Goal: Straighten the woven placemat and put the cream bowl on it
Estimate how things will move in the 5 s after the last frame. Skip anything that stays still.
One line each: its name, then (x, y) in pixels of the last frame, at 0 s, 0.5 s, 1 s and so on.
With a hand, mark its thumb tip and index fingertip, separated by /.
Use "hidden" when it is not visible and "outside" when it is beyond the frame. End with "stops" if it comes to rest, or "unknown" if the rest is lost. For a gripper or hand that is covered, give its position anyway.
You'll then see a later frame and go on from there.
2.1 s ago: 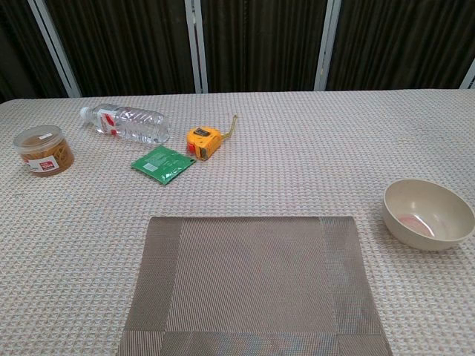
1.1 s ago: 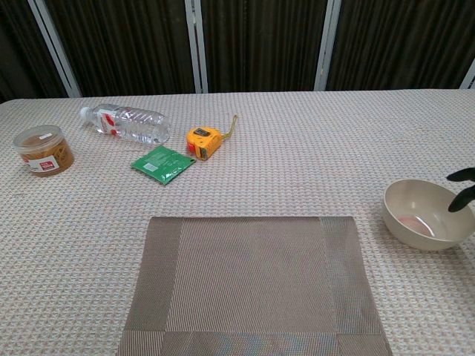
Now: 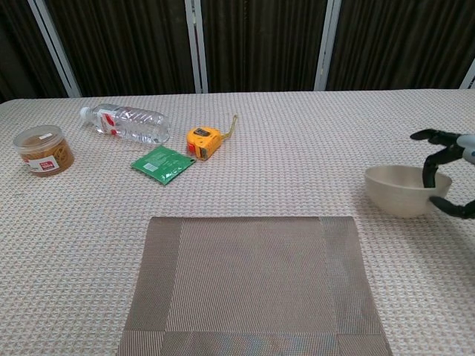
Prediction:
cream bowl: (407, 191) (462, 131) (474, 160) stops
left robot hand: outside outside outside outside outside (56, 352)/(78, 337) (84, 355)/(110, 355) (106, 355)/(130, 355) (117, 355)/(137, 355) (129, 355)/(143, 355) (144, 318)/(150, 314)

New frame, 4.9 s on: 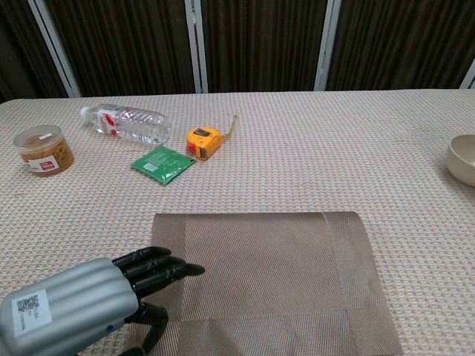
brown woven placemat: (262, 283) (254, 278) (248, 224) (232, 210) (229, 208) stops
left robot hand: (141, 352)/(147, 349) (157, 182)/(162, 177) (115, 113)/(118, 89) (72, 131)/(75, 66) outside outside outside outside outside outside outside
right robot hand: outside outside outside outside (474, 182)/(422, 119) (406, 226)/(358, 176) (375, 246)/(331, 205) (367, 243)/(329, 205) (374, 240)/(337, 205) (390, 238)/(350, 201) (379, 236)/(339, 200)

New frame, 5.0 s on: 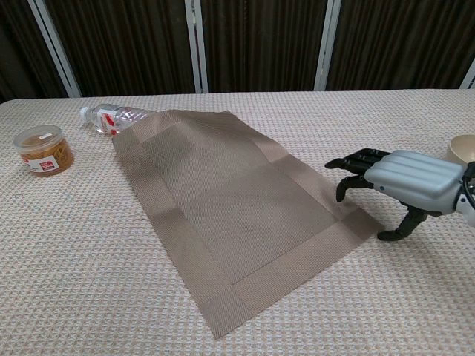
brown woven placemat: (229, 205) (229, 205) (227, 206) (246, 215) (293, 221) (337, 207) stops
left robot hand: outside outside outside outside outside outside outside (1, 193)/(45, 90) (102, 208)/(142, 152) (156, 219)/(181, 186) (176, 227)/(199, 200)
right robot hand: (379, 236)/(339, 200) (370, 227)/(331, 194) (359, 218)/(339, 207) (379, 215)/(372, 215) (425, 196)/(417, 197) (444, 145)/(437, 146) outside outside outside outside outside

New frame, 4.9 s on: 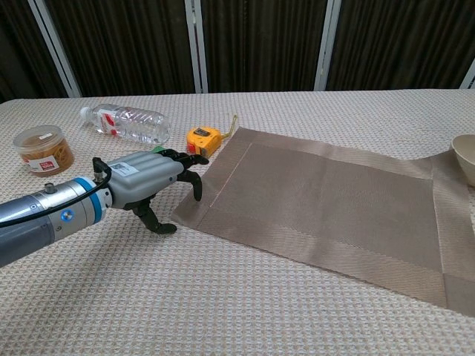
brown woven placemat: (338, 208) (338, 208) (336, 211) (326, 221) (310, 244) (283, 265) (266, 276) (262, 279) stops
left robot hand: (174, 228)/(198, 199) (180, 219)/(200, 203) (184, 213)/(200, 207) (174, 210)/(184, 205) (148, 230)/(157, 226) (110, 282)/(120, 278) (92, 322)/(104, 318) (33, 292)/(88, 206) outside outside outside

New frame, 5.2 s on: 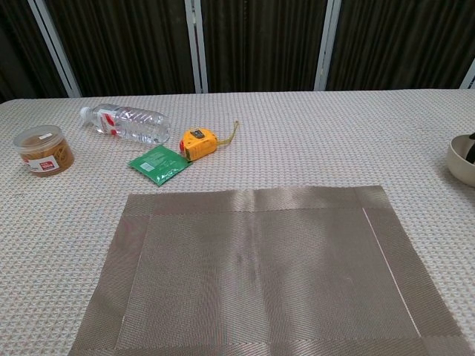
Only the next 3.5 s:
cream bowl: (474, 160) (470, 146) (430, 125) (341, 160) (276, 227) (258, 249) stops
right robot hand: (474, 182)/(469, 162) (474, 166)/(474, 151) (447, 156)/(449, 136) (375, 194)/(378, 177) (324, 253)/(308, 238) (328, 258)/(272, 221) (381, 224)/(291, 131) outside

